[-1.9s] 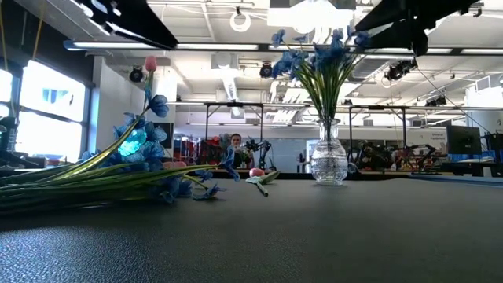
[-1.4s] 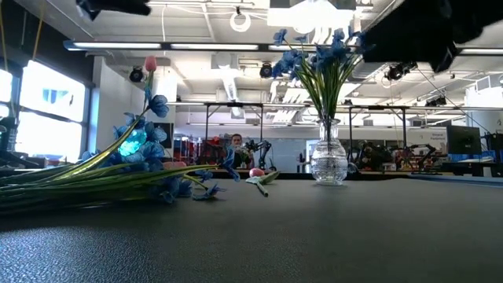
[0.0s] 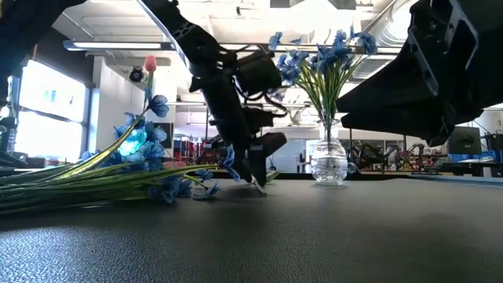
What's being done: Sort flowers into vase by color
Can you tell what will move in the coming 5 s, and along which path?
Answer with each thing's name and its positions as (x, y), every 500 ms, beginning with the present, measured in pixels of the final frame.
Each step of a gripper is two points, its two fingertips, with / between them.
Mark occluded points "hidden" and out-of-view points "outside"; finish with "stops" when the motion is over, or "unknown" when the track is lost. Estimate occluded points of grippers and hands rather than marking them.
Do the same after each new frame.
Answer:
pink tulip: (259, 178) (264, 178) (247, 83) (212, 62) (177, 41) (159, 34) (166, 49) (168, 74) (168, 81) stops
left gripper: (263, 186)/(248, 182) (249, 182)/(244, 182) (228, 94)/(230, 91) (200, 74)/(201, 71) (171, 54)/(172, 51) (157, 47)/(157, 44) (164, 60)/(164, 56) (169, 62)/(160, 61) (163, 24)/(148, 23) (173, 21)/(158, 19) (172, 47)/(158, 45)
right gripper: (336, 105)/(341, 122) (346, 100)/(350, 119) (397, 62)/(396, 83) (389, 65)/(390, 85) (382, 69)/(385, 88) (377, 70)/(381, 89) (377, 69)/(381, 88) (377, 69)/(381, 88) (377, 69)/(381, 88) (354, 38)/(353, 64) (308, 67)/(311, 83)

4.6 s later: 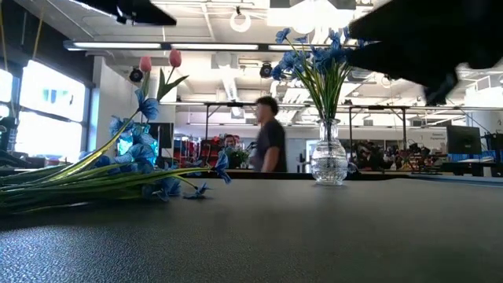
blue flower bunch: (94, 175) (94, 175) (94, 175) (94, 175) (94, 175) (94, 171) (132, 72) (187, 6) (216, 9) (231, 11) (236, 8)
left gripper: (176, 23)/(161, 20) (171, 53)/(157, 51) (93, 106)/(82, 103) (11, 164)/(0, 161) (10, 187)/(0, 184) (6, 189)/(0, 186) (110, 90)/(112, 85) (191, 3)/(193, 0) (218, 1)/(220, 0) (233, 0)/(233, 0) (239, 11)/(239, 8)
right gripper: (348, 30)/(346, 58) (298, 76)/(302, 89) (269, 102)/(275, 109) (269, 109)/(274, 117) (279, 111)/(281, 120) (302, 98)/(305, 105) (311, 64)/(314, 70) (265, 13)/(264, 39) (253, 4)/(252, 11) (242, 0)/(242, 0) (242, 0)/(242, 0)

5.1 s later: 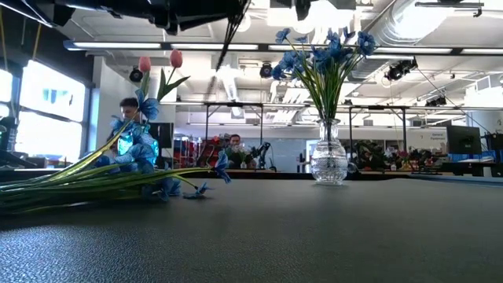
blue flower bunch: (237, 8) (313, 6) (336, 20) (352, 33) (347, 42) (345, 30) (369, 7) (401, 14) (392, 15) (377, 24) (363, 35)
left gripper: (240, 14)/(240, 9) (223, 52)/(223, 47) (223, 51)/(223, 46) (223, 50)/(223, 45) (224, 49)/(225, 44) (225, 48)/(226, 43) (225, 48)/(226, 43) (226, 47)/(227, 43) (232, 47)/(233, 42) (234, 39)/(238, 33) (235, 33)/(241, 25)
right gripper: (243, 0)/(243, 0) (308, 17)/(308, 24) (331, 21)/(332, 27) (348, 25)/(349, 31) (339, 34)/(340, 40) (338, 17)/(339, 23) outside (402, 23)/(403, 28) (389, 10)/(391, 15) (373, 17)/(375, 23) (359, 30)/(361, 35)

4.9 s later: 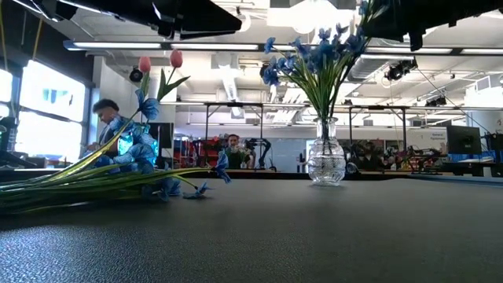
blue flower bunch: (366, 33) (351, 42) (339, 51) (336, 60) (336, 60) (333, 63) (336, 63) (339, 63) stops
left gripper: (235, 32)/(241, 24) (236, 35)/(242, 27) (235, 37)/(241, 29) (235, 42)/(241, 35) (235, 42)/(241, 35) (235, 42)/(241, 35) (216, 48)/(222, 40) (197, 53)/(204, 45) (155, 76)/(161, 70) (79, 144)/(72, 139) (64, 178)/(50, 175)
right gripper: (361, 28)/(363, 34) (350, 36)/(352, 41) (340, 43)/(344, 48) (336, 55)/(340, 59) (340, 44)/(344, 48) (326, 58)/(334, 68) (347, 46)/(349, 63) (368, 35)/(364, 59) (386, 27)/(375, 60) (379, 45)/(366, 78) (376, 50)/(363, 82)

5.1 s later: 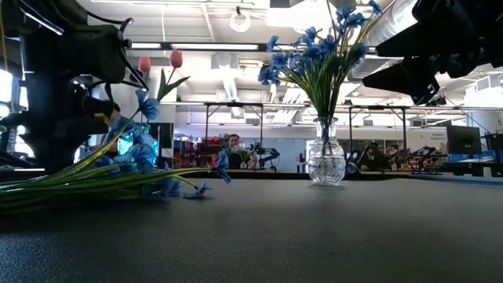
pink tulip: hidden (178, 57) (168, 55) (153, 53) (146, 63) (147, 80) stops
blue flower bunch: (106, 177) (106, 177) (106, 177) (106, 177) (106, 177) (106, 177) (106, 177) (106, 177) (122, 176) (162, 172) (289, 41)
left gripper: (63, 184)/(49, 181) (144, 91)/(142, 88) (168, 50)/(170, 47) (155, 45)/(154, 42) (146, 52)/(143, 49) (140, 64)/(134, 61) (140, 65)/(133, 63) (76, 122)/(65, 120) (40, 169)/(25, 168) (93, 188)/(87, 184) (258, 57)/(261, 50)
right gripper: (376, 50)/(363, 82) (376, 50)/(363, 82) (375, 49)/(363, 81) (373, 48)/(362, 80) (373, 47)/(362, 79) (373, 47)/(362, 79) (373, 47)/(362, 79) (373, 48)/(362, 80) (376, 46)/(364, 78) (386, 35)/(369, 69) (440, 20)/(396, 63)

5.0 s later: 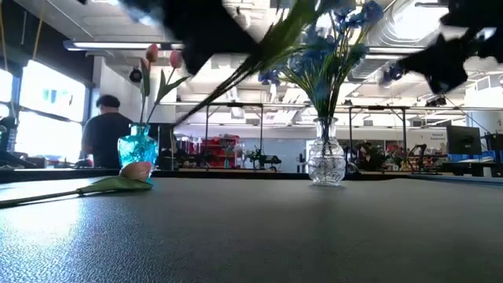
blue flower bunch: (289, 41) (290, 5) (299, 4) (319, 4) (339, 4) (359, 4) (374, 6) (372, 10) (370, 14) (379, 17) (371, 24)
left gripper: (258, 57)/(261, 50) (295, 0)/(297, 0) (290, 8)/(293, 6) (274, 27)/(278, 19) (276, 38)/(281, 28) (307, 36)/(311, 28) (329, 39)/(334, 32) (320, 62)/(324, 56) (311, 84)/(314, 79) (297, 109)/(301, 104) (278, 129)/(282, 124)
right gripper: (440, 20)/(396, 63) (359, 7)/(339, 31) (314, 1)/(309, 5) (323, 4)/(322, 11) (335, 5)/(336, 12) (352, 2)/(352, 5) (366, 0)/(366, 0) (373, 0)/(373, 0) (379, 0)/(380, 0) (388, 0)/(389, 0) (369, 3)/(369, 7)

